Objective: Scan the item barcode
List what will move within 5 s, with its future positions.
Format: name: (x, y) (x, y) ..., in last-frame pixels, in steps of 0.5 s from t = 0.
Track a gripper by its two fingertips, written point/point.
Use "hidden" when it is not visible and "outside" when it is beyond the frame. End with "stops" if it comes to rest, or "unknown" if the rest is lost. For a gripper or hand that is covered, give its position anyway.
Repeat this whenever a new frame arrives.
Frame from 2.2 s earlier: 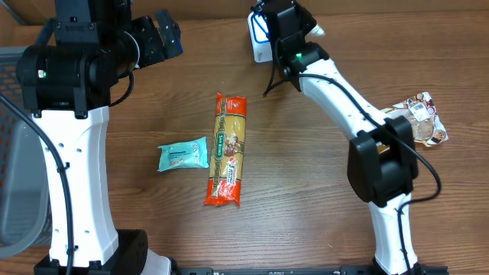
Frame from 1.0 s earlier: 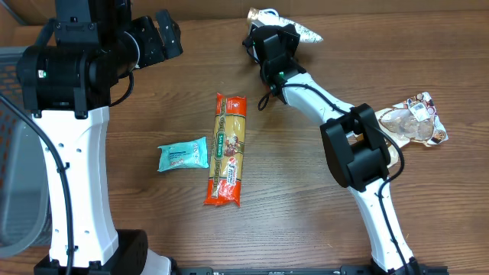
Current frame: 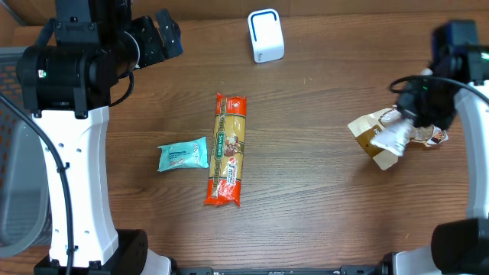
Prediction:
white tube with gold cap: (405, 116) (414, 145) (416, 157) (418, 162) stops
orange-ended spaghetti packet: (227, 150) (227, 150) (227, 150) (227, 150) (227, 150) (226, 150) (220, 150) (233, 155) (299, 145) (311, 147) (305, 153)
beige and brown snack pouch: (398, 128) (395, 126) (392, 118) (390, 115) stops
right gripper: (402, 105)/(406, 112) (408, 134)/(414, 148) (407, 139)/(418, 162) (380, 110)/(392, 132) (286, 114)/(293, 129) (227, 135)/(235, 147) (224, 147)/(228, 157) (235, 148)/(241, 155) (294, 142)/(303, 145) (299, 145)/(308, 151) (253, 161)/(262, 177)

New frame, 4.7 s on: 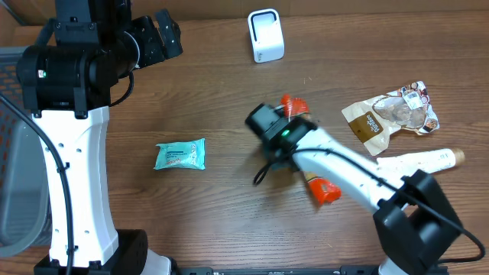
orange-ended spaghetti packet: (309, 149) (305, 153) (305, 153) (304, 154) (304, 154) (304, 154) (300, 158) (293, 163) (296, 156) (304, 140) (312, 123)
right gripper: (294, 147)/(303, 156) (278, 138)/(285, 154) (298, 128)/(301, 145) (289, 146)/(292, 164) (289, 145)/(292, 164) (300, 126)/(302, 143) (294, 149)/(297, 154) (297, 154)/(302, 152) (310, 140)/(315, 148) (309, 143)/(316, 143) (308, 146)/(316, 138)

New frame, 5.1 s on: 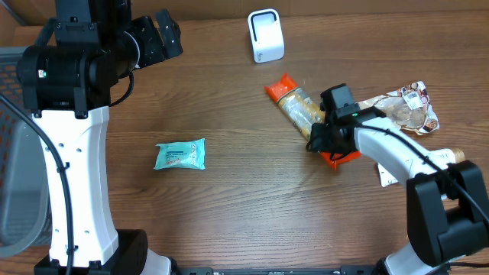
orange-ended spaghetti packet: (313, 120) (313, 120) (313, 120) (290, 143) (289, 147) (288, 151) (286, 151) (283, 148) (280, 145) (280, 145) (274, 143)
right gripper: (308, 147)/(316, 137) (304, 76)/(306, 92) (290, 90)/(296, 82) (236, 122)/(249, 130) (270, 128)/(280, 136) (303, 133)/(311, 142) (306, 133)/(313, 142) (289, 129)/(295, 138) (276, 128)/(284, 133) (281, 139)/(291, 133) (276, 141)/(285, 140)

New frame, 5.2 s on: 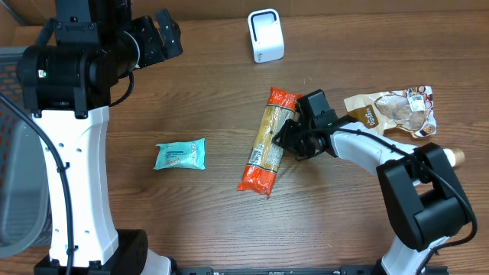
orange-ended spaghetti packet: (270, 142) (262, 150) (250, 158) (250, 158) (239, 162) (234, 158) (257, 119) (269, 98) (273, 99) (266, 139) (257, 148)
right gripper: (273, 141)/(281, 144) (265, 147)/(274, 147) (251, 154)/(258, 151) (247, 153)/(254, 151) (238, 154)/(245, 154) (236, 147)/(242, 149) (260, 109)/(266, 114) (273, 88)/(278, 93) (275, 90)/(279, 95) (265, 129)/(270, 133) (255, 139)/(261, 142)

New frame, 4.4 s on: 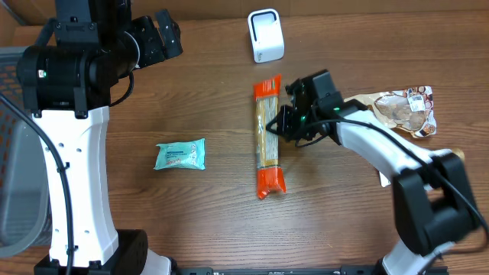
orange-ended spaghetti packet: (268, 137) (259, 146) (249, 155) (238, 162) (234, 167) (250, 124) (273, 106) (290, 114) (284, 142) (256, 171) (255, 171)
right gripper: (267, 127)/(271, 131) (257, 137)/(263, 140) (248, 147)/(254, 149) (239, 156)/(246, 157) (234, 160)/(240, 162) (254, 121)/(260, 125) (273, 105)/(277, 109) (286, 114)/(291, 119) (277, 144)/(284, 141) (249, 174)/(259, 168) (250, 182)/(263, 173)

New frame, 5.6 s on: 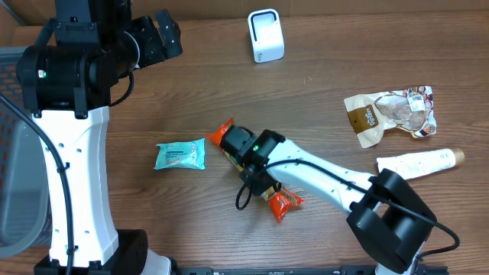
orange-ended spaghetti packet: (254, 170) (263, 68) (253, 35) (251, 32) (248, 31) (256, 39) (319, 76) (393, 117) (397, 130) stops
right gripper: (252, 183)/(264, 174) (260, 78)/(269, 72) (252, 42)/(259, 36) (254, 31)/(256, 36) (254, 29)/(254, 37) (265, 41)/(265, 49) (325, 76)/(327, 84) (391, 101)/(400, 113) (386, 101)/(400, 124) (288, 88)/(300, 100) (197, 131)/(209, 142)

